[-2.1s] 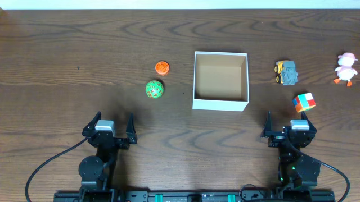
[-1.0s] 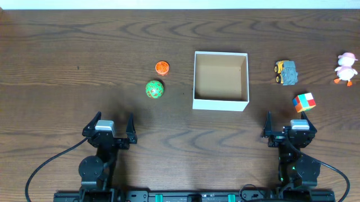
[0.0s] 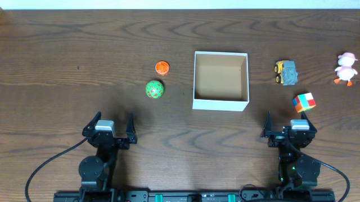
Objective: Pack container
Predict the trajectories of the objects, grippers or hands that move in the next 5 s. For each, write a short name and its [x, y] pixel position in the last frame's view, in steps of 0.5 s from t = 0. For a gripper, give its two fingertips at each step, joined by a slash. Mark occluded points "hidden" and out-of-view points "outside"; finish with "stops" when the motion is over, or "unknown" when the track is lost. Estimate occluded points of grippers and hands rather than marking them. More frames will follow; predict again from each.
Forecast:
robot's right gripper: [269, 112]/[301, 112] [269, 112]/[301, 112] [270, 110]/[303, 111] [256, 113]/[286, 109] [273, 95]/[307, 94] [272, 63]/[302, 62] [285, 62]/[314, 61] [281, 71]/[308, 70] [281, 74]/[305, 72] [281, 73]/[300, 72] [285, 71]/[295, 71]

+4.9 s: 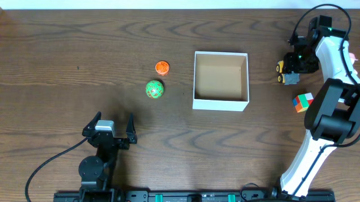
yellow and gray toy truck: [288, 72] [287, 61] [262, 43] [219, 52] [219, 71] [217, 84] [214, 87] stops
robot's right gripper: [283, 72]/[296, 71] [288, 66]/[297, 66] [253, 34]/[263, 32] [210, 59]/[219, 53] [214, 73]/[224, 65] [211, 76]/[225, 64] [220, 45]/[247, 31] [284, 48]/[315, 51] [303, 78]/[335, 84] [291, 96]/[319, 93] [294, 103]/[322, 96]

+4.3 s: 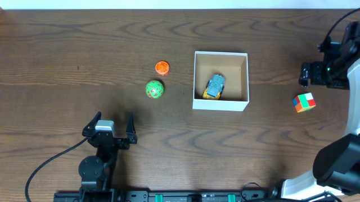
multicolored puzzle cube: [304, 102] [304, 102] [304, 102] [304, 102] [304, 102] [304, 102] [304, 102] [304, 102] [305, 101] [298, 84] [273, 63]
robot's right gripper: [299, 81]/[330, 83] [290, 105]/[317, 98] [298, 101]/[325, 95] [291, 104]/[316, 98] [291, 103]/[316, 97] [290, 105]/[315, 99] [291, 106]/[315, 100] [295, 106]/[315, 100] [300, 102]/[312, 99] [295, 95]/[307, 91] [254, 42]/[267, 32]

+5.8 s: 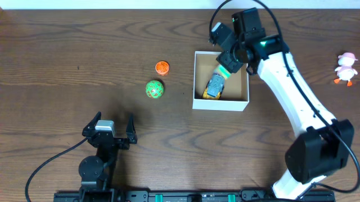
pink and white toy duck: [346, 68] [346, 68] [346, 68] [346, 68] [346, 68] [346, 68] [346, 68] [346, 68] [344, 63] [311, 5] [243, 33]
robot's right gripper: [221, 60]/[232, 47] [227, 50]/[249, 31] [321, 59]/[355, 62] [340, 64]/outside [341, 51]/outside [341, 66]/outside [332, 72]/[358, 75] [336, 70]/[356, 72] [342, 64]/[350, 66] outside [237, 39]/[244, 36]

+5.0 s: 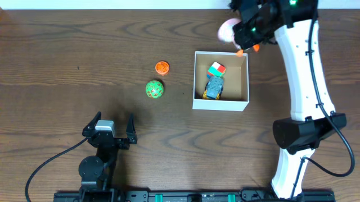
pink and white toy duck: [238, 35] [232, 62] [229, 74] [231, 82] stops
robot's left gripper: [102, 111]/[132, 113] [102, 111]/[132, 113] [102, 111]/[132, 113] [102, 111]/[132, 113] [102, 111]/[132, 113] [102, 111]/[132, 113] [102, 111]/[132, 113] [101, 110]/[132, 112] [112, 110]/[140, 116] [115, 85]/[144, 87] [134, 84]/[163, 87]
robot's right gripper: [236, 41]/[242, 38] [230, 67]/[238, 62] [224, 70]/[238, 60] [219, 69]/[237, 57] [264, 34]/[295, 32] [289, 55]/[320, 60] [288, 72]/[317, 77] stops

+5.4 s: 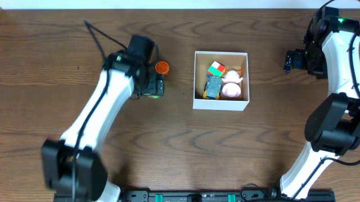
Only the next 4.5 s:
green patterned ball: [155, 89] [155, 89] [152, 88] [153, 88] [154, 88] [172, 83] [201, 76] [229, 68] [235, 66] [236, 65]
robot's left gripper: [132, 84]/[160, 84] [138, 83]/[164, 84] [142, 87]/[167, 87] [146, 87]/[167, 87] [146, 86]/[167, 87] [151, 86]/[163, 86] [163, 62]/[178, 63] [230, 63]/[244, 70] [215, 51]/[241, 61] [151, 55]/[180, 54]

